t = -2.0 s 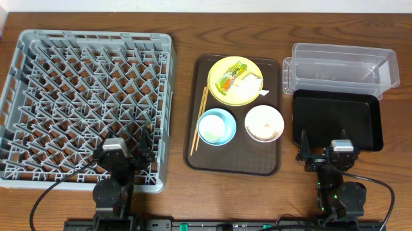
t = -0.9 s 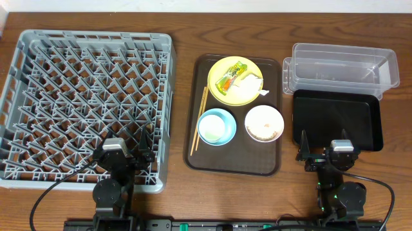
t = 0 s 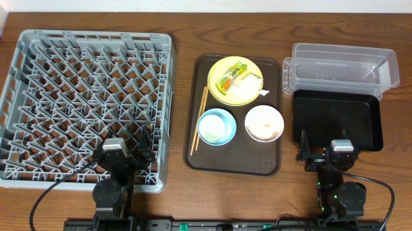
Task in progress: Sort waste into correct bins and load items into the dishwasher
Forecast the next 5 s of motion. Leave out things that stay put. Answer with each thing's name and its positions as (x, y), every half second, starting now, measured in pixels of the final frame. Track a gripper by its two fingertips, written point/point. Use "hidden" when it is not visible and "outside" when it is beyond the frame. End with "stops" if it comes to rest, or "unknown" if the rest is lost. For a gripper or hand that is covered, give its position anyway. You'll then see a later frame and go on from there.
crumpled white napkin: (250, 85) (250, 85) (250, 85) (250, 85) (250, 85) (250, 85) (250, 85) (250, 85) (250, 85) (249, 84) (260, 76)
robot's left gripper: (113, 132)/(145, 130) (112, 132)/(144, 130) (112, 129)/(144, 126) (111, 118)/(143, 115) (114, 123)/(147, 120) (116, 123)/(149, 121) (117, 131)/(150, 128) (116, 125)/(149, 121) (103, 124)/(135, 114) stops
robot's right gripper: (304, 131)/(340, 131) (304, 131)/(340, 131) (305, 130)/(341, 130) (307, 128)/(344, 129) (309, 127)/(346, 129) (310, 112)/(348, 115) (299, 101)/(335, 101) (276, 71)/(305, 65) (243, 85)/(265, 79) (245, 93)/(262, 90) (256, 81)/(256, 81)

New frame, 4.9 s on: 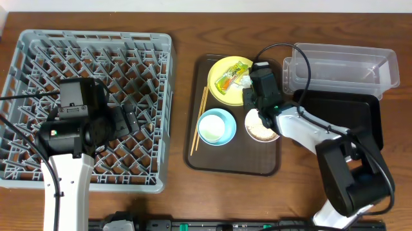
crumpled white napkin: (248, 83) (304, 48) hidden hidden hidden (329, 76) stops
green and orange snack wrapper: (231, 77) (231, 77) (231, 77) (231, 77) (231, 77) (231, 77) (231, 77) hidden (241, 80) (299, 68) (322, 71)
robot's right gripper: (254, 87)/(254, 87) (312, 48)/(312, 48) (321, 51)/(347, 58) (280, 46)/(315, 48) (250, 49)/(282, 48) (228, 49)/(254, 54) (213, 73)/(239, 78) (220, 79)/(238, 83) (239, 83)/(239, 83) (308, 50)/(308, 50) (329, 61)/(344, 76)

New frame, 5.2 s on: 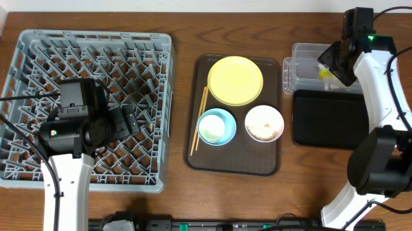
green and orange snack wrapper: (326, 74) (330, 86) hidden (330, 86) (330, 86) (330, 86) (332, 86) stops
pale pink bowl: (264, 123) (264, 123) (264, 123) (264, 123) (264, 123) (264, 123) (272, 119) (280, 116) (299, 110) (308, 109) (305, 112)
rice leftovers: (263, 128) (263, 128) (263, 128) (263, 128) (263, 128) (263, 128) (271, 125) (279, 121) (299, 115) (312, 115) (310, 118)
robot's right gripper: (327, 62)/(343, 76) (295, 73)/(319, 78) (245, 120)/(265, 115) (241, 135)/(257, 130) (243, 138)/(257, 133) (248, 136)/(252, 135) (252, 133)/(252, 133) (259, 121)/(259, 121) (286, 103)/(286, 103) (299, 101)/(299, 101) (299, 104)/(299, 104)

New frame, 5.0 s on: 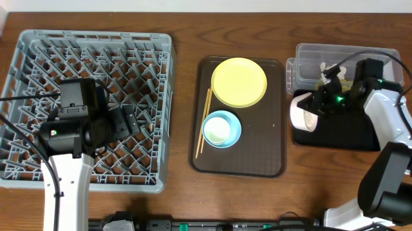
pale pink bowl: (305, 112) (316, 112) (328, 112) (350, 115) (360, 112) (358, 112) (358, 113) (362, 110) (351, 103) (330, 92) (309, 80)
rice leftovers: (310, 118) (322, 122) (334, 126) (344, 131) (348, 133) stops
robot's right gripper: (299, 104)/(299, 104) (318, 100)/(318, 100) (333, 104)/(333, 104) (357, 109)/(357, 109) (371, 107)/(371, 107) (366, 104)/(366, 104) (375, 105)/(375, 105) (379, 102)/(379, 102) (379, 92)/(379, 92) (360, 87)/(360, 87) (310, 74)/(310, 74)

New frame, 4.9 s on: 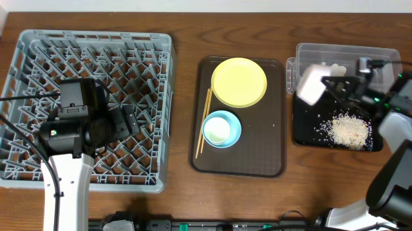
pale pink bowl: (313, 84) (292, 66) (271, 48) (261, 32) (252, 59) hidden hidden (237, 74) stops
white cup: (217, 130) (217, 130) (217, 130) (217, 130) (217, 130) (217, 130) (217, 130) (217, 130) (217, 130) (218, 125) (226, 104)
robot's right gripper: (319, 78)/(319, 78) (270, 65)/(270, 65) (261, 47)/(261, 47) (256, 34)/(256, 34) (238, 70)/(238, 70) (229, 83)/(229, 83) (221, 90)/(229, 85) (225, 95)/(240, 87) (222, 124)/(234, 118) (226, 127)/(226, 127) (240, 103)/(240, 103)

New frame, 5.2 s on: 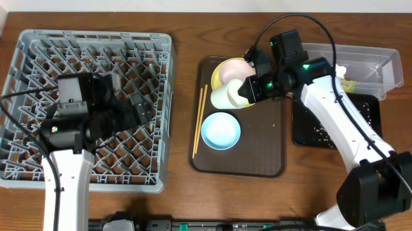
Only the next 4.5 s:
white cup: (229, 95) (213, 88) (211, 86) (212, 84) (212, 83) (213, 82) (216, 79) (185, 86) (147, 94) (108, 102)
robot's left gripper: (127, 113)/(154, 104) (180, 88)/(188, 83) (209, 88)/(211, 88) (218, 89)/(220, 88) (218, 90)/(220, 88) (218, 90)/(220, 88) (219, 85)/(222, 85) (200, 75)/(205, 73) (160, 80)/(171, 74) (101, 116)/(121, 106)
robot's right gripper: (238, 92)/(238, 92) (219, 84)/(219, 84) (217, 82)/(217, 82) (217, 80)/(217, 80) (217, 79)/(217, 79) (217, 79)/(217, 79) (220, 77)/(220, 77) (226, 78)/(228, 78) (246, 96)/(253, 96) (262, 109)/(273, 108)

